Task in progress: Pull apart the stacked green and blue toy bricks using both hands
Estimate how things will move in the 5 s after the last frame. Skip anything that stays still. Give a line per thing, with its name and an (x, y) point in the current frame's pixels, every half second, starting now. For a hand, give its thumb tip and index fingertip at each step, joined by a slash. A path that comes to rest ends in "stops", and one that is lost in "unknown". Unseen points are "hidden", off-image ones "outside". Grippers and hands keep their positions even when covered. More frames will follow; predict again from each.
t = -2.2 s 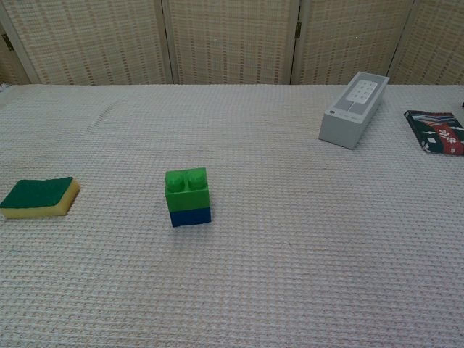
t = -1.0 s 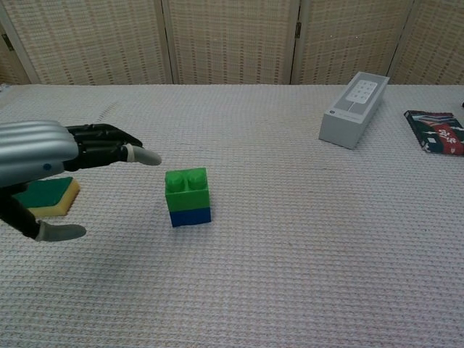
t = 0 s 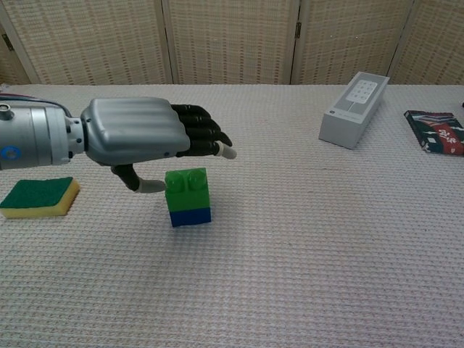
green toy brick: (187, 189) (191, 187) (188, 182) (181, 184) (174, 190) (174, 190) (174, 190) (171, 194) (174, 197) (180, 192) (180, 179)
blue toy brick: (189, 207) (192, 205) (190, 201) (184, 202) (178, 206) (178, 206) (178, 206) (176, 209) (181, 210) (190, 204) (193, 189)
left robot hand: (166, 186)/(236, 156) (177, 189)/(243, 163) (174, 183)/(233, 165) (154, 181)/(215, 161) (132, 187)/(199, 161) (136, 197)/(202, 167) (145, 203)/(208, 173) (150, 206)/(202, 181) (158, 207)/(202, 185) (163, 204)/(206, 179) (165, 194)/(205, 163)

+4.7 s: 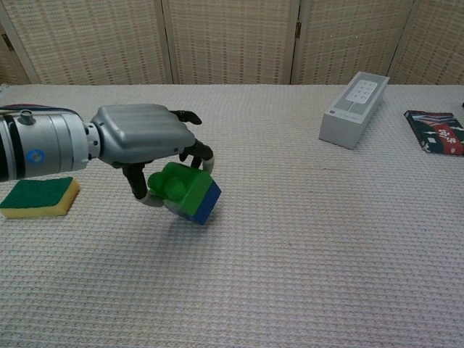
green toy brick: (181, 189) (179, 172) (175, 159) (187, 159) (195, 143) (206, 137) (210, 137) (205, 138) (207, 144) (205, 146) (205, 150)
blue toy brick: (194, 200) (193, 182) (190, 172) (200, 173) (210, 159) (222, 155) (226, 155) (221, 156) (224, 162) (223, 163) (221, 167)
left robot hand: (165, 202)/(207, 175) (165, 188)/(203, 156) (161, 178)/(199, 141) (174, 178)/(210, 140) (183, 163)/(218, 121) (195, 157)/(228, 113) (201, 156)/(232, 113) (196, 157)/(226, 114) (196, 164)/(230, 121) (194, 165)/(228, 123) (194, 171)/(227, 127)
right robot hand: outside outside (458, 217)/(410, 150) (382, 212)/(347, 138) (343, 198)/(325, 126) (307, 193)/(297, 126) (270, 193)/(266, 130) (254, 184)/(254, 123) (238, 185)/(236, 131) (233, 184)/(236, 137) (231, 186)/(235, 141)

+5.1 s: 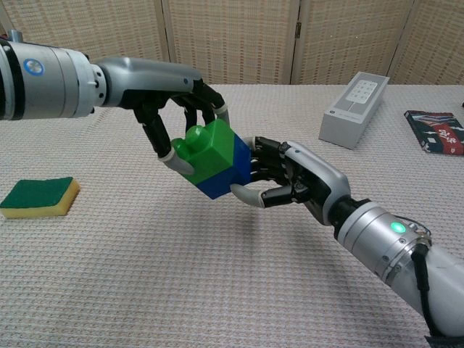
green toy brick: (204, 151) (203, 148) (204, 141) (197, 128) (165, 129) (116, 137) (81, 140) (79, 151) (88, 167) stops
blue toy brick: (221, 167) (220, 164) (227, 160) (246, 159) (291, 145) (355, 142) (384, 158) (375, 168) (365, 160) stops
left robot hand: (194, 172)/(227, 128) (193, 169)/(225, 125) (194, 161)/(228, 117) (187, 149)/(220, 105) (154, 148)/(187, 109) (106, 155)/(138, 120) (72, 157)/(102, 124) (65, 160)/(97, 118) (57, 163)/(100, 104) (30, 176)/(71, 106) (0, 190)/(8, 118)
right robot hand: (231, 186)/(235, 141) (228, 183)/(233, 138) (236, 182)/(240, 137) (257, 181)/(261, 136) (304, 166)/(303, 117) (371, 162)/(362, 111) (401, 176)/(388, 128) (402, 186)/(381, 133) (413, 182)/(384, 113) outside outside

